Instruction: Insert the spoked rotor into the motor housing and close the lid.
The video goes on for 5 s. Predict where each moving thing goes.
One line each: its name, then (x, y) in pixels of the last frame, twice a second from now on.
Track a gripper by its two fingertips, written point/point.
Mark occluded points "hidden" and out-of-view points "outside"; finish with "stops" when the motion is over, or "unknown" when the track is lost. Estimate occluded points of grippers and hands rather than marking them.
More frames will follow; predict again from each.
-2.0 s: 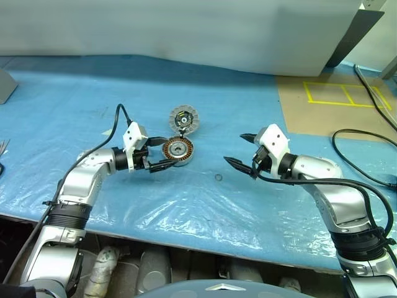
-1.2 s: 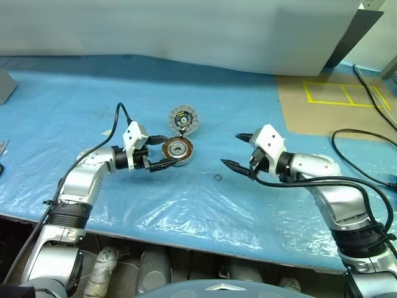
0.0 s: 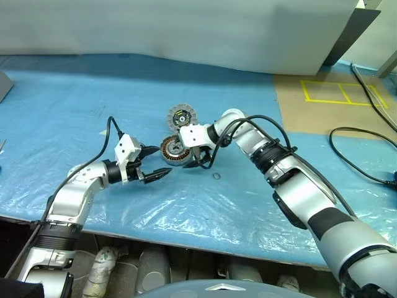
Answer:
motor housing with copper coils: (176, 150) (174, 150) (181, 152) (185, 164) stops
round gray motor lid: (182, 119) (181, 119) (181, 120) (170, 133) (171, 131) (174, 131) stops
small ring washer: (216, 176) (215, 175) (216, 176) (213, 176) (213, 175) (214, 176) (218, 176) (216, 176) (216, 176) (216, 176) (198, 156)
left gripper: (161, 148)/(172, 168) (161, 150)/(174, 170) (163, 147)/(175, 168) (166, 146)/(177, 167) (166, 146)/(177, 167) (166, 147)/(177, 169) (169, 152)/(179, 174) (172, 152)/(182, 176) (173, 153)/(182, 176) (173, 153)/(182, 176) (171, 155)/(179, 179)
right gripper: (178, 138)/(182, 167) (176, 146)/(182, 171) (184, 150)/(191, 166) (186, 161)/(194, 179) (180, 160)/(185, 178) (177, 159)/(180, 176) (205, 141)/(201, 167) (222, 158)/(212, 180) (219, 167)/(212, 184) (217, 172)/(214, 180) (199, 152)/(196, 160)

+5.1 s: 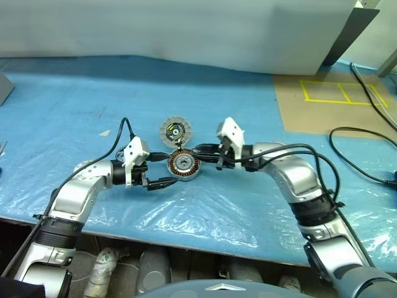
small ring washer: (194, 151) (185, 158) (183, 162) stops
left gripper: (171, 156)/(179, 179) (171, 156)/(179, 180) (171, 157)/(179, 181) (171, 157)/(180, 181) (171, 157)/(180, 181) (170, 157)/(180, 180) (170, 156)/(179, 180) (170, 157)/(179, 181) (168, 161)/(177, 184) (166, 162)/(175, 185) (145, 145)/(156, 168)
right gripper: (195, 147)/(192, 155) (186, 154)/(183, 161) (183, 158)/(180, 165) (183, 156)/(180, 166) (183, 152)/(179, 163) (180, 153)/(178, 158) (179, 160)/(177, 163) (178, 150)/(177, 152) (179, 156)/(178, 159) (178, 156)/(176, 159) (182, 146)/(180, 149)

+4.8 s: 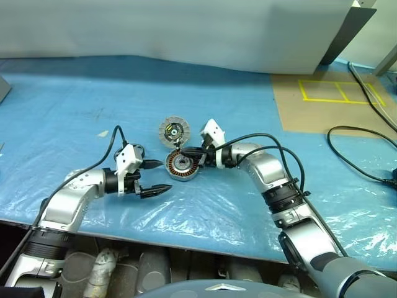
spoked rotor: (130, 154) (132, 153) (130, 154) (133, 153) (134, 153) (134, 153) (137, 153) (150, 151) (172, 153) (182, 158) (183, 157)
left gripper: (164, 163)/(172, 186) (117, 119)/(130, 140) (136, 132)/(140, 155) (133, 138)/(133, 150) (135, 147)/(134, 158) (136, 147)/(135, 158) (138, 146)/(138, 156) (150, 143)/(148, 152) (172, 144)/(167, 154) (181, 151)/(177, 161) (182, 149)/(178, 160)
right gripper: (181, 150)/(179, 153) (183, 140)/(182, 142) (199, 149)/(198, 151) (208, 152)/(207, 154) (208, 152)/(208, 154) (210, 153)/(209, 155) (212, 151)/(211, 153) (219, 147)/(219, 149) (231, 146)/(231, 148) stops

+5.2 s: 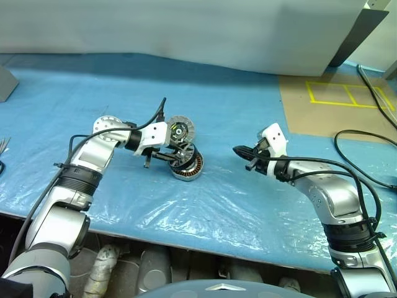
round gray motor lid: (179, 131) (179, 131) (179, 131) (181, 132) (182, 131) (185, 131) (189, 134) (188, 131) (188, 132) (194, 142) (195, 160)
spoked rotor: (183, 156) (187, 163) (187, 163) (187, 163) (188, 163) (190, 162) (190, 162) (190, 162) (191, 162) (192, 162) hidden
left gripper: (182, 149)/(178, 159) (184, 141)/(180, 159) (172, 116)/(176, 131) (158, 110)/(164, 117) (169, 110)/(169, 113) (180, 119)/(179, 122) (202, 120)/(202, 122) (202, 129)/(201, 132) (193, 110)/(191, 113) (203, 131)/(202, 133) (203, 155)/(202, 157)
right gripper: (233, 148)/(233, 150) (227, 148)/(226, 150) (194, 151)/(193, 154) (193, 156)/(191, 158) (218, 151)/(217, 153) (233, 160)/(232, 162) (234, 164)/(233, 166) (232, 163)/(232, 165) stops

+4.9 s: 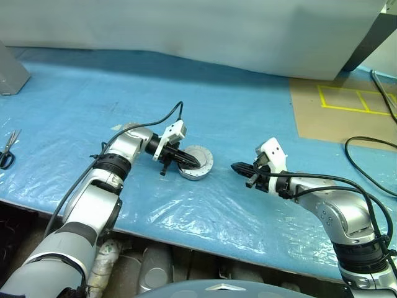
motor housing with copper coils: (194, 164) (191, 165) (189, 164) (189, 163) (185, 163) (191, 157) (189, 156) (189, 155) (186, 153) stops
round gray motor lid: (196, 160) (193, 160) (191, 160) (189, 160) (185, 160) (196, 153) (191, 153) (191, 152) (189, 148) stops
left gripper: (201, 165)/(200, 166) (210, 115)/(209, 117) (185, 140)/(185, 143) (176, 147)/(175, 149) (176, 146)/(175, 148) (178, 145)/(177, 147) stops
right gripper: (231, 165)/(231, 166) (228, 149)/(224, 155) (205, 142)/(194, 166) (192, 147)/(182, 171) (189, 148)/(182, 168) (201, 142)/(192, 160) (195, 143)/(187, 161) (196, 142)/(185, 158) (195, 140)/(182, 153) stops

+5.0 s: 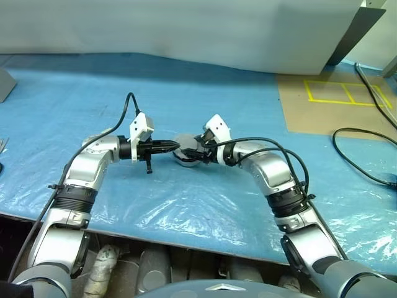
right gripper: (194, 138)/(181, 151) (195, 138)/(182, 151) (196, 138)/(183, 151) (195, 138)/(183, 153) (195, 138)/(183, 153) (196, 139)/(184, 153) (198, 140)/(185, 155) (203, 143)/(187, 158) (213, 150)/(200, 155) (201, 150)/(198, 152) (202, 150)/(198, 151)

